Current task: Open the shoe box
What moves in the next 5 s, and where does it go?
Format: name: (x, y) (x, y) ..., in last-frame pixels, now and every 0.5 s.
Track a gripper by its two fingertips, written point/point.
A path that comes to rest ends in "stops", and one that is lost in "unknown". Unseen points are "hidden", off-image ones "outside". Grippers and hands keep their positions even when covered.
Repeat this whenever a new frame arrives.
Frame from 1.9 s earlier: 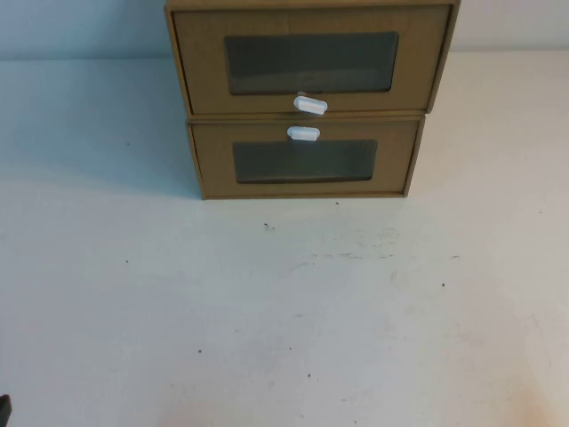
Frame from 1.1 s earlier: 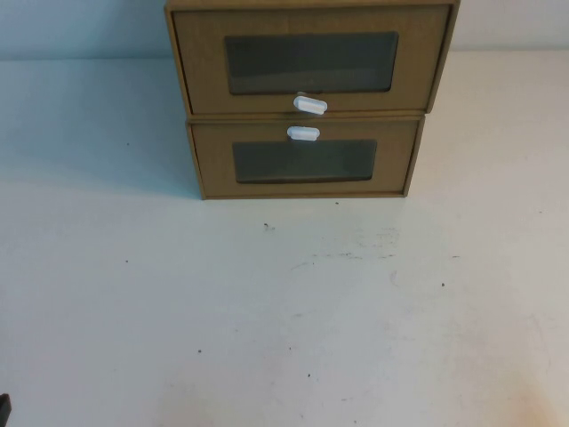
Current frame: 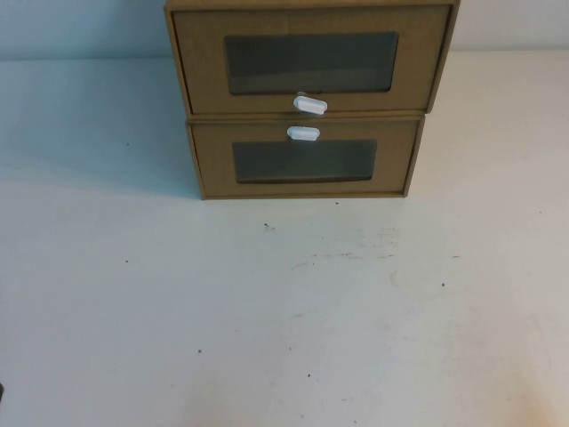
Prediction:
left gripper: (0, 383)/(3, 391) outside (34, 263)/(27, 342) (133, 130)/(116, 174) outside outside outside outside outside outside outside

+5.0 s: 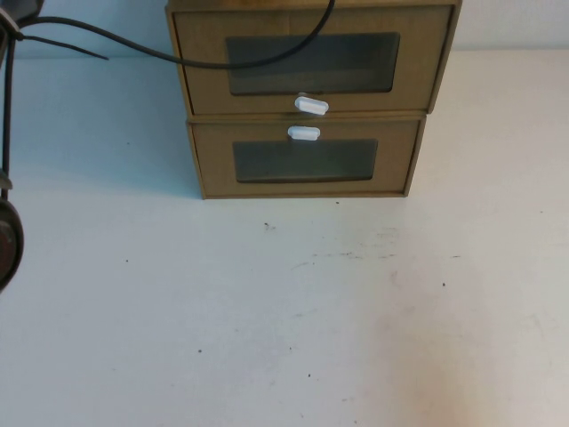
brown cardboard shoe box drawer with white handle: (311, 59) (312, 59) (313, 60) (314, 60) (315, 64) (317, 69) (318, 70) stops
stacked brown cardboard shoe boxes: (309, 93) (310, 94) (310, 94) (311, 95) (313, 97) (315, 101) stops
right gripper: outside (454, 264)/(469, 298) (426, 209)/(425, 247) (379, 151)/(363, 193) (343, 145)/(331, 184) (325, 135)/(315, 172) (320, 120)/(311, 155) (324, 112)/(315, 146) (323, 111)/(315, 142) (317, 113)/(310, 139) (321, 108)/(315, 133)

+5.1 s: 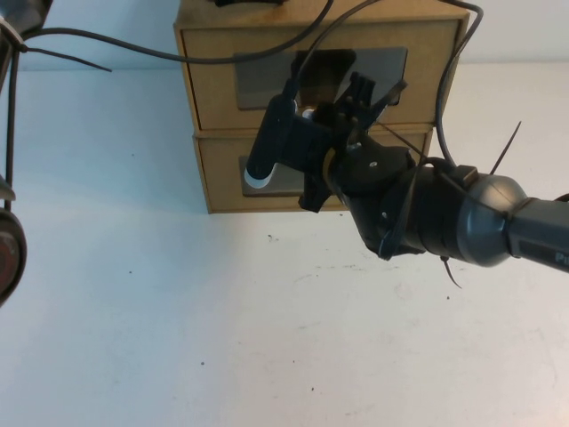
brown cardboard shoe box drawer with white handle: (321, 72) (320, 71) (320, 71) (336, 90) (344, 98) (346, 111) (352, 131) (358, 151) (362, 169) (357, 176) (356, 176)
stacked brown cardboard shoe boxes: (318, 102) (318, 102) (318, 102) (331, 107) stops
left gripper: (219, 4)/(281, 3) (219, 4)/(281, 3) (219, 4)/(281, 3) (227, 3)/(290, 2) (229, 1)/(293, 0) outside outside outside (222, 1)/(286, 0) outside outside
right gripper: (322, 107)/(316, 132) (320, 108)/(316, 125) (319, 110)/(317, 123) (339, 130)/(336, 142) (344, 144)/(341, 157) (348, 171)/(346, 184) (353, 215)/(350, 228) (357, 258)/(354, 272) (361, 294)/(357, 312) (366, 302)/(354, 334) (427, 274)/(405, 302)

